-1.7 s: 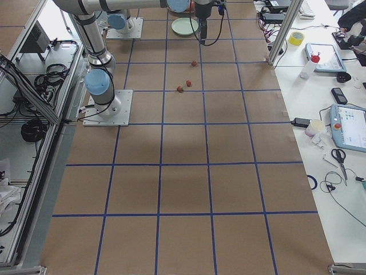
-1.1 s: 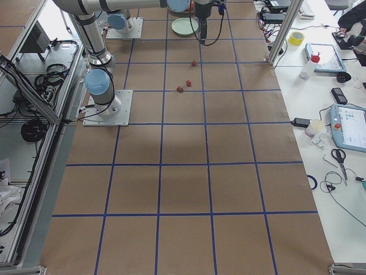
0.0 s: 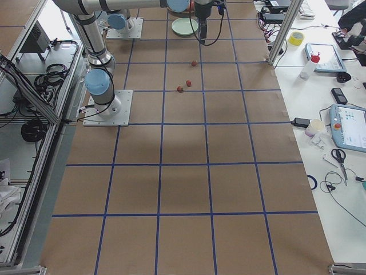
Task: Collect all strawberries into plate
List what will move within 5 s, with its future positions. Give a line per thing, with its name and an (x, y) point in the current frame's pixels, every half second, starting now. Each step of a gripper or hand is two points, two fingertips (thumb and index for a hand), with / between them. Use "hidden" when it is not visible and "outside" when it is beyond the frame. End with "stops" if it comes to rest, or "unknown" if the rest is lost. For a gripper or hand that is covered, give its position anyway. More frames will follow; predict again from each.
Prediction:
robot's right gripper: (201, 32)/(203, 44) (201, 32)/(203, 44) (202, 32)/(203, 44) (202, 33)/(203, 44) (204, 32)/(206, 43) (206, 34)/(206, 46) (209, 39)/(207, 50) (204, 48)/(201, 58) (196, 58)/(194, 67) (195, 60)/(193, 67) (195, 58)/(194, 61)

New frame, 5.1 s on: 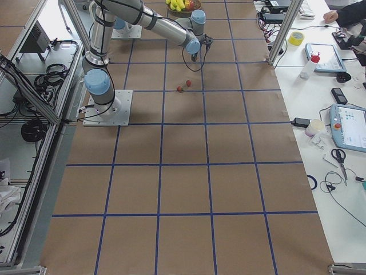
red strawberry: (194, 60) (191, 55) (189, 50) (186, 46) hidden hidden hidden hidden hidden hidden hidden
red strawberry: (189, 84) (189, 84) (189, 84) (189, 84) (189, 84) (189, 84) (189, 84) (189, 83) (189, 83) (189, 75) (189, 60)
human hand: (326, 21)/(324, 19) (326, 21)/(324, 20) (326, 21)/(324, 20) (326, 21)/(323, 20) (328, 11)/(325, 8) outside outside outside outside outside outside
robot's right gripper: (194, 56)/(193, 59) (189, 45)/(188, 49) (187, 44)/(185, 49) (189, 41)/(187, 51) (194, 48)/(193, 58) (191, 63)/(193, 72) (188, 74)/(189, 83) (188, 76)/(187, 84) (188, 79)/(187, 84) (190, 76)/(189, 79) (187, 56)/(186, 60)

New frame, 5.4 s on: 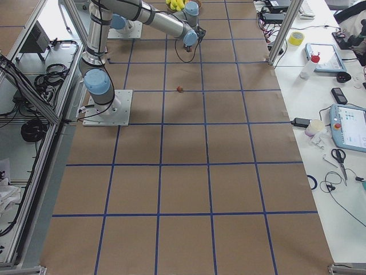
red strawberry: (180, 89) (180, 89) (180, 89) (180, 89) (180, 89) (180, 89) (180, 89) (182, 81) (185, 68) (186, 62) (188, 57)
robot's right gripper: (189, 48)/(187, 51) (190, 47)/(187, 52) (191, 47)/(189, 54) (192, 58)/(191, 65) (184, 75)/(182, 82) (180, 85)/(179, 92) (180, 85)/(179, 92) (182, 84)/(182, 87) (187, 61)/(186, 65) (188, 56)/(187, 59) (190, 48)/(187, 57)

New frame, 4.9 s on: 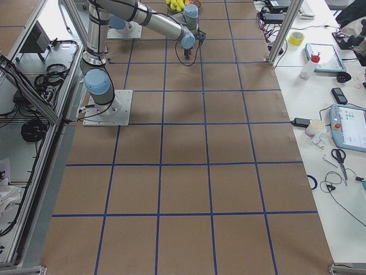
red strawberry: hidden hidden hidden (186, 45) (186, 45) (186, 45) (186, 45) (186, 45) (188, 40) (192, 32) (190, 29)
robot's left gripper: outside outside outside (186, 10)/(190, 16) (183, 26)/(189, 33) (182, 35)/(187, 42) (181, 38)/(186, 45) (181, 41)/(186, 47) (187, 41)/(189, 43) (191, 26)/(192, 29) (185, 24)/(186, 27)
robot's right gripper: (190, 49)/(187, 58) (193, 41)/(191, 51) (198, 22)/(197, 33) (199, 23)/(199, 34) (189, 29)/(189, 40) (194, 28)/(195, 39) (203, 27)/(206, 39) (204, 26)/(207, 38) (198, 28)/(200, 40) stops

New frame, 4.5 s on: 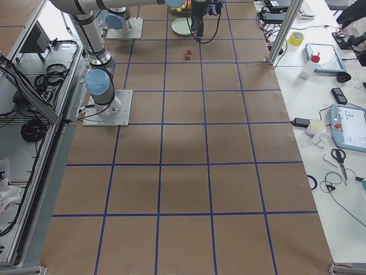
robot's left gripper: (191, 26)/(192, 29) (185, 24)/(186, 27) (184, 22)/(185, 26) (186, 15)/(188, 24) (191, 13)/(193, 21) (190, 19)/(194, 27) (188, 27)/(193, 35) (187, 36)/(195, 42) (185, 42)/(193, 48) (183, 45)/(192, 52) (183, 47)/(190, 53)

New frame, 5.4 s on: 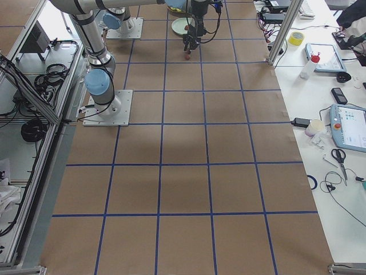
red strawberry: (189, 52) (190, 42) (191, 32) (190, 26) (187, 21) (186, 20) (186, 21) stops
robot's left gripper: (184, 49)/(188, 53) (187, 43)/(190, 46) (189, 30)/(191, 32) (185, 18)/(186, 21) (184, 15)/(185, 18) (184, 17)/(185, 19) (183, 15)/(185, 21) (185, 17)/(188, 25) (189, 29)/(195, 36) (188, 35)/(193, 42) (187, 42)/(191, 49)

